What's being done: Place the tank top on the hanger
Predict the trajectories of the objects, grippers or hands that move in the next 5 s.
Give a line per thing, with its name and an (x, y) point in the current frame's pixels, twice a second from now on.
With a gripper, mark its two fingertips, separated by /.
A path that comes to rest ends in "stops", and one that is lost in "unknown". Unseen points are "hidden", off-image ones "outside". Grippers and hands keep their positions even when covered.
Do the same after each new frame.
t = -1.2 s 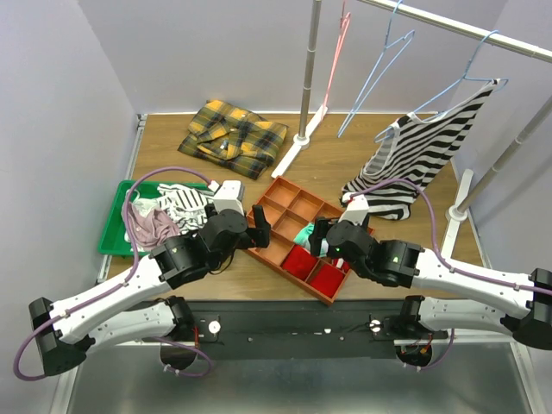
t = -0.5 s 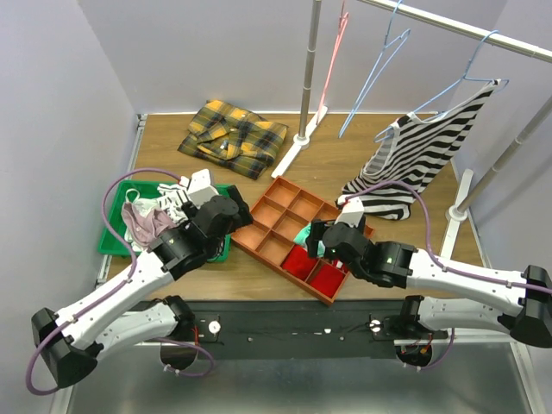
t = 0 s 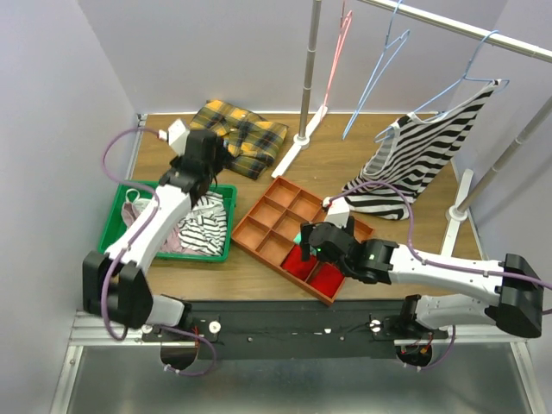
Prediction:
yellow plaid shirt: (234, 138) (234, 139) (233, 142) (229, 146) (198, 151) (190, 147) stops
robot's left gripper: (204, 169)/(223, 152) (199, 131)/(221, 124) (203, 153)/(222, 147) (206, 158)/(206, 158) (172, 172)/(172, 172) (170, 163)/(173, 159) (176, 155)/(189, 139) (224, 160)/(234, 154) (254, 189)/(264, 187) (254, 202)/(264, 202) (255, 205)/(261, 205)
robot's right gripper: (301, 243)/(331, 239) (296, 234)/(325, 230) (289, 232)/(317, 227) (281, 232)/(308, 226) (286, 227)/(313, 223) (313, 218)/(341, 220) (323, 211)/(351, 215) (318, 214)/(345, 217) (324, 213)/(351, 217) (327, 220)/(354, 224) (327, 220)/(354, 224)

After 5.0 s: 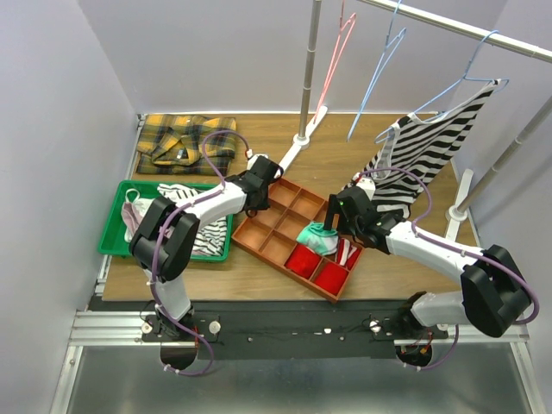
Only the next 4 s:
orange compartment tray: (304, 237) (305, 235) (315, 231) (312, 232) (305, 234) (305, 228) (306, 225) stops
robot's left gripper: (256, 205)/(261, 206) (253, 208)/(263, 208) (267, 214)/(267, 214) (263, 219)/(263, 219) (244, 234)/(244, 234) (242, 233)/(242, 233) (248, 215)/(264, 215) (239, 201)/(266, 198) (229, 207)/(257, 203)
robot's right gripper: (327, 220)/(354, 224) (327, 220)/(354, 224) (328, 215)/(355, 220) (329, 215)/(357, 220) (325, 207)/(352, 211) (321, 203)/(348, 208) (326, 209)/(353, 213) (322, 211)/(349, 214) (327, 208)/(353, 211)

